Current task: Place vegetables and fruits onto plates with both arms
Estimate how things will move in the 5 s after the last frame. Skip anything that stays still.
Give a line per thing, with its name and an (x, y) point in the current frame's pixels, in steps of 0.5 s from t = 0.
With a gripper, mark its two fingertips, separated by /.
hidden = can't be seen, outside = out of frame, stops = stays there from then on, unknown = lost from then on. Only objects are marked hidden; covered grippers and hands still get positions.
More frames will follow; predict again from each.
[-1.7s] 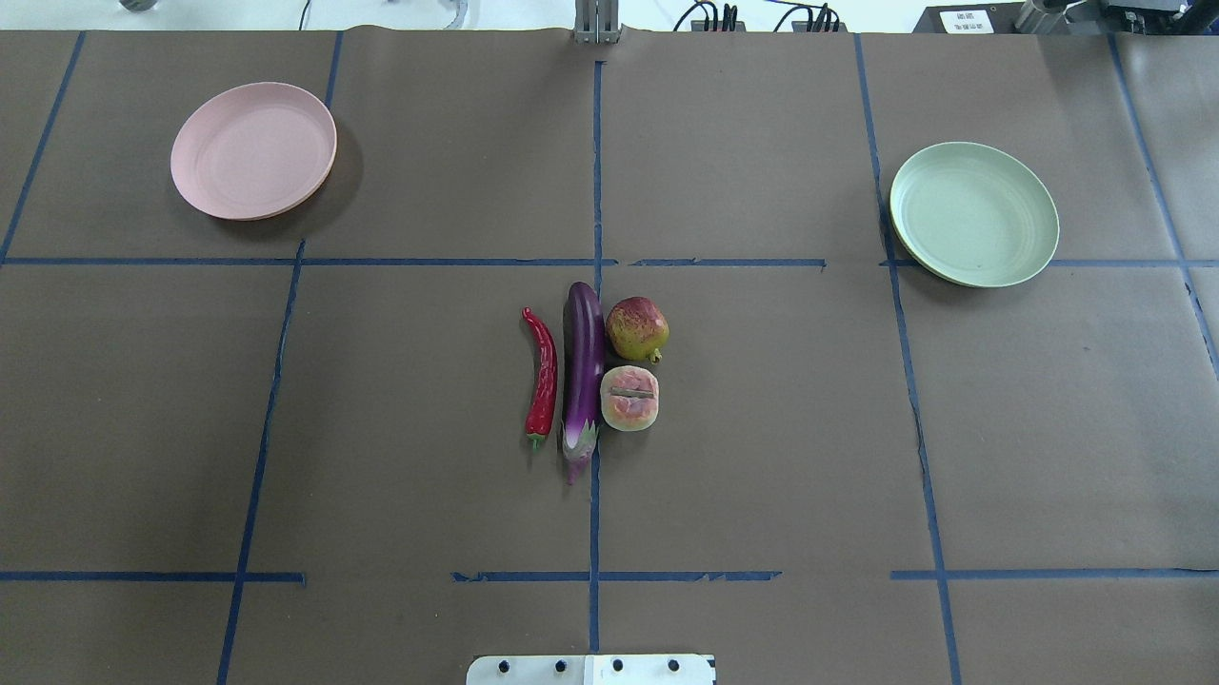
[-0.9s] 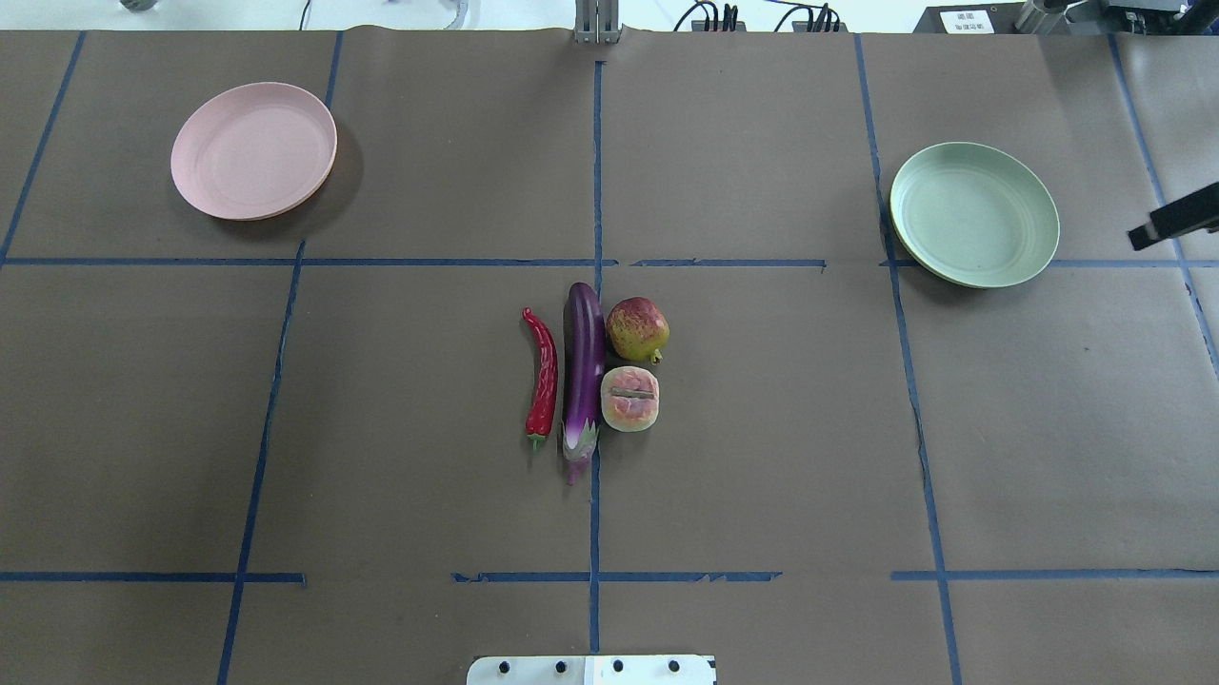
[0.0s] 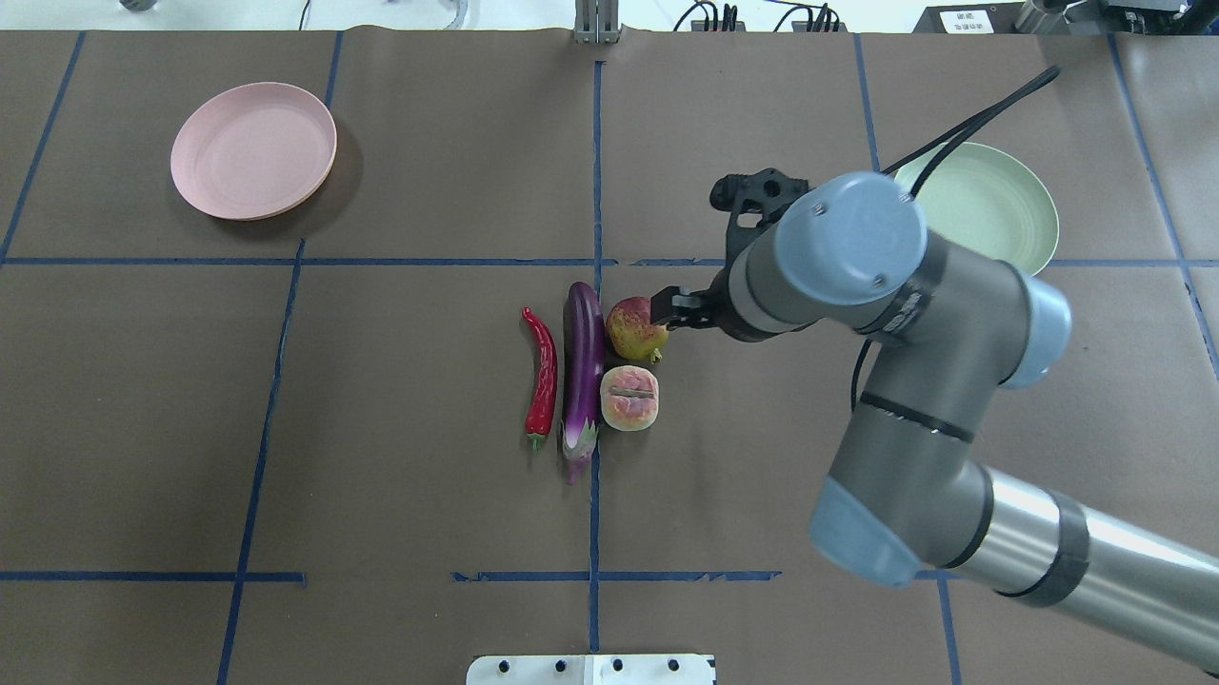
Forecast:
pink flat peach: (630, 398) (630, 398) (630, 398) (631, 394) (636, 367) (763, 265) (926, 211) (1003, 219) (1006, 243) stops
robot's right gripper: (673, 321)/(750, 324) (609, 356)/(684, 359) (595, 380)/(668, 382) (602, 402)/(672, 403) (610, 369)/(663, 372) (724, 254)/(779, 255) (931, 201)/(982, 189) (985, 228)/(1029, 213) (984, 250)/(1026, 235) (958, 232)/(1018, 210) (799, 207)/(868, 198)

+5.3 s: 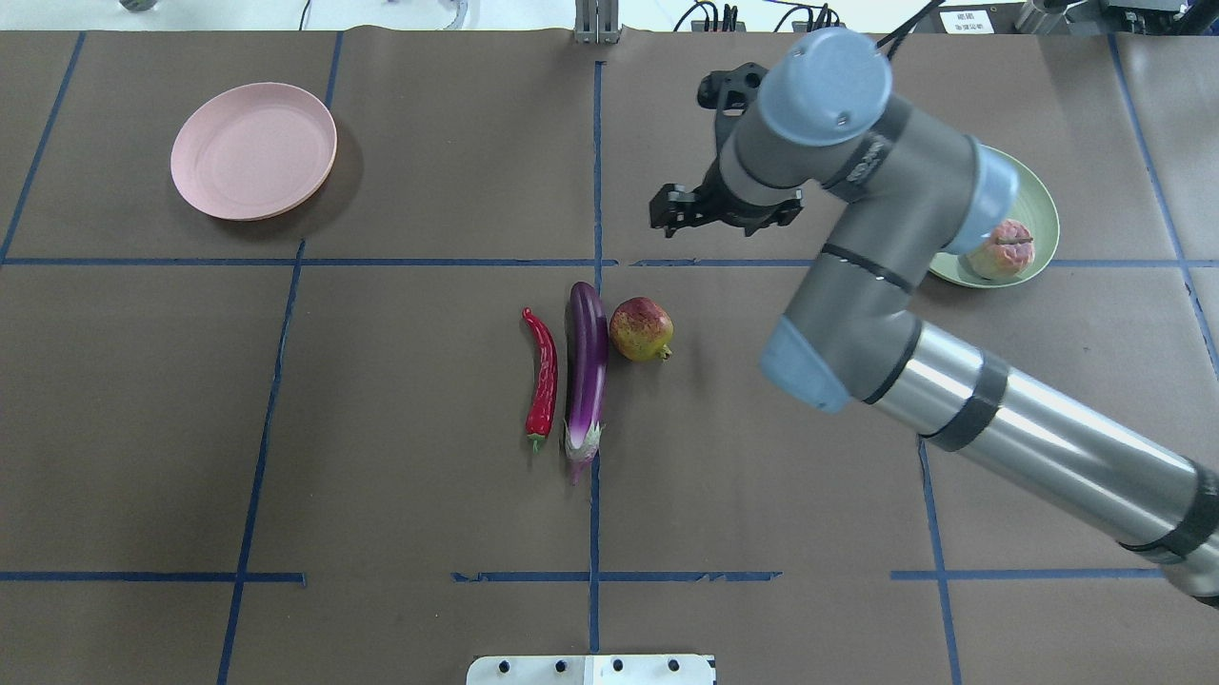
red-green pomegranate: (640, 327) (640, 327) (640, 327) (640, 327) (640, 327) (639, 327) (671, 310) (788, 251) (904, 192) (936, 207) (935, 222)
robot's right gripper: (672, 231)/(744, 229) (581, 276)/(651, 267) (606, 310)/(668, 279) (610, 329)/(671, 296) (607, 345)/(667, 312) (613, 349)/(669, 318) (615, 326)/(662, 301) (726, 194)/(778, 177) (903, 172)/(950, 151) (914, 222)/(956, 201) (909, 213)/(963, 187)

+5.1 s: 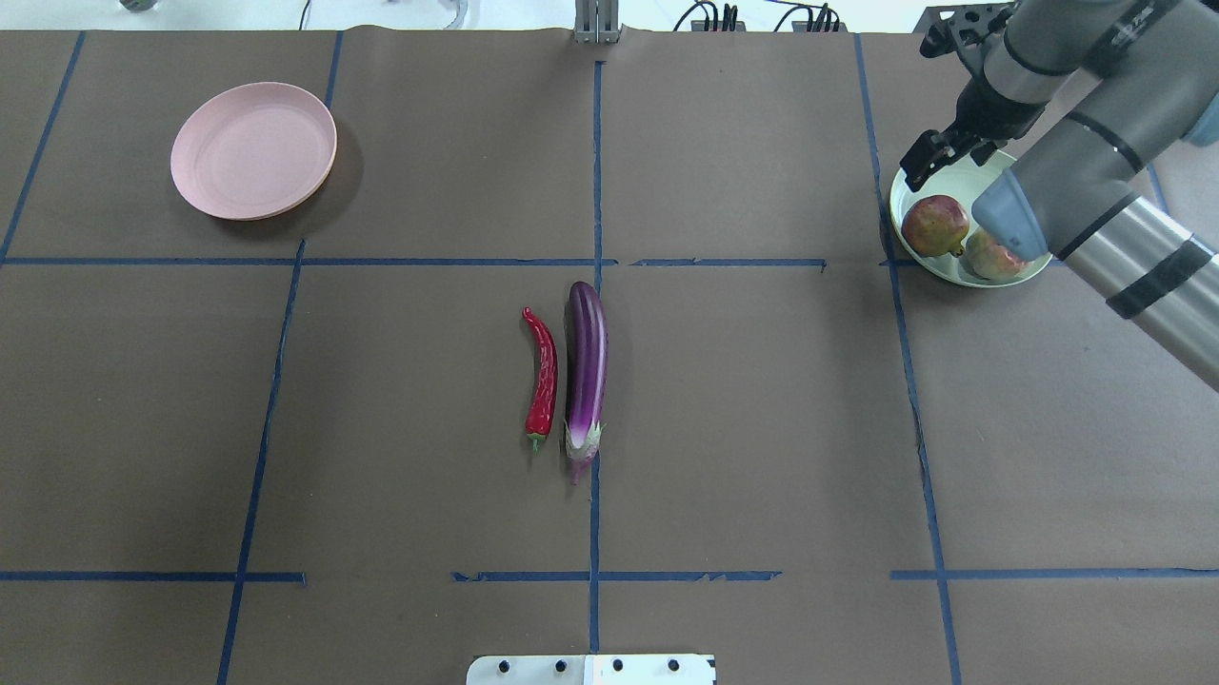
purple eggplant: (585, 377) (585, 377) (585, 377) (585, 377) (585, 377) (585, 377) (585, 377) (585, 377) (585, 346) (489, 229) (366, 145)
robot's left gripper: outside outside outside (34, 229)/(97, 246) (345, 334)/(419, 340) (555, 372)/(628, 368) (569, 374)/(640, 371) (562, 384)/(627, 382) (580, 359)/(609, 358) (507, 247)/(532, 243) (316, 137)/(340, 138)
robot's right gripper: (914, 186)/(974, 162) (1063, 150)/(1131, 129) outside outside stops

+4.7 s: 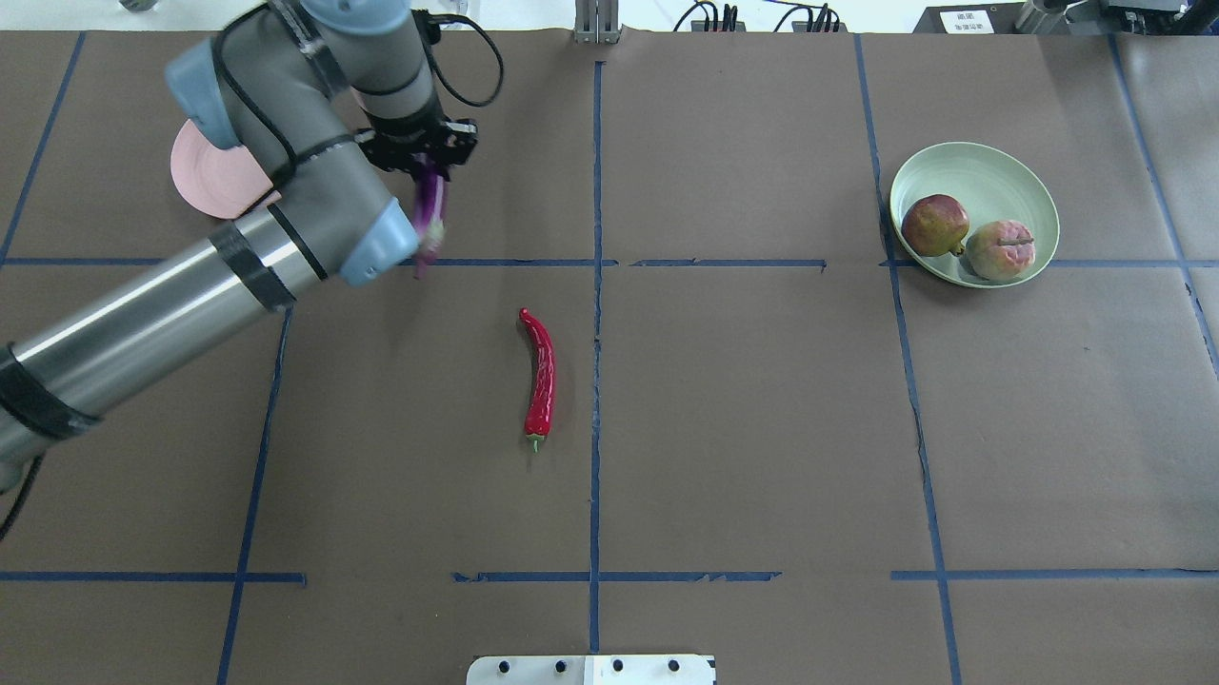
purple eggplant: (432, 167) (316, 129) (275, 124) (284, 135) hidden hidden (284, 135) stops
red chili pepper: (541, 379) (541, 379) (541, 379) (541, 379) (541, 379) (541, 379) (541, 379) (541, 377) (490, 291) (368, 171) (276, 138)
robot's left gripper: (424, 186)/(449, 184) (269, 127)/(293, 128) (256, 116)/(308, 123) (298, 150)/(370, 152) (434, 292)/(507, 289) (497, 379)/(565, 380) (512, 410)/(569, 413) (523, 421)/(568, 424) (502, 352)/(521, 352) (347, 199)/(366, 197) (197, 127)/(217, 131)

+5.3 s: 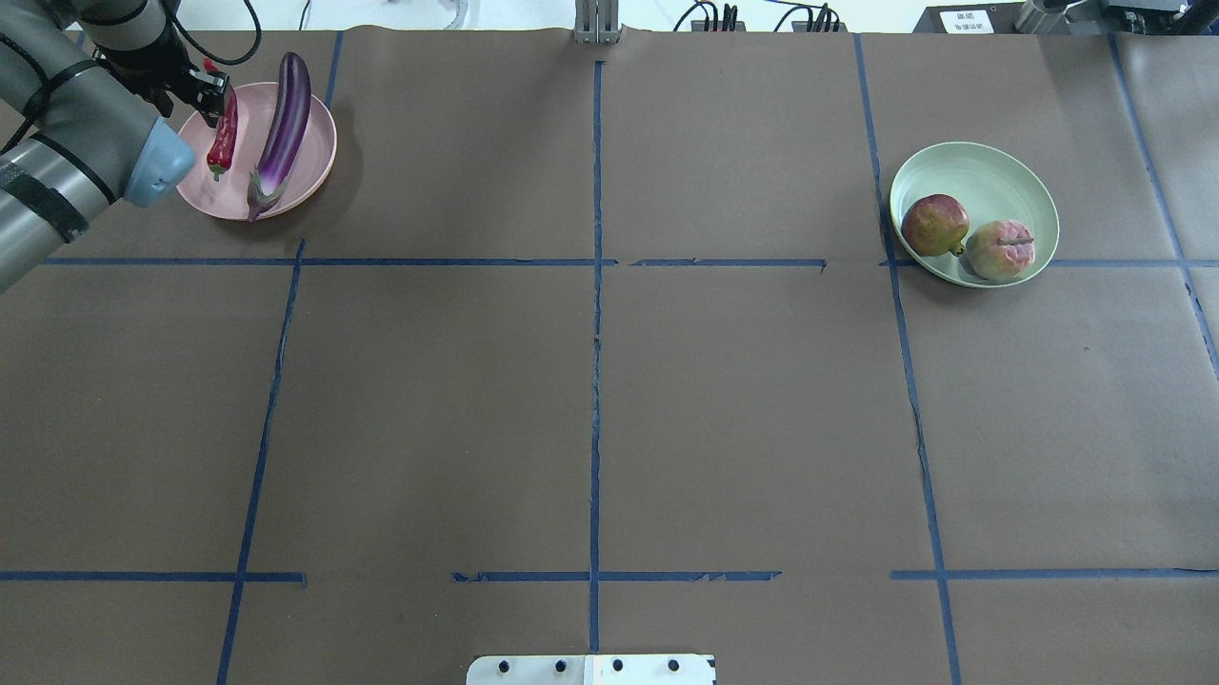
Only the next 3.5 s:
robot's left gripper: (178, 121)/(214, 129) (100, 112)/(168, 126) outside outside outside outside outside outside

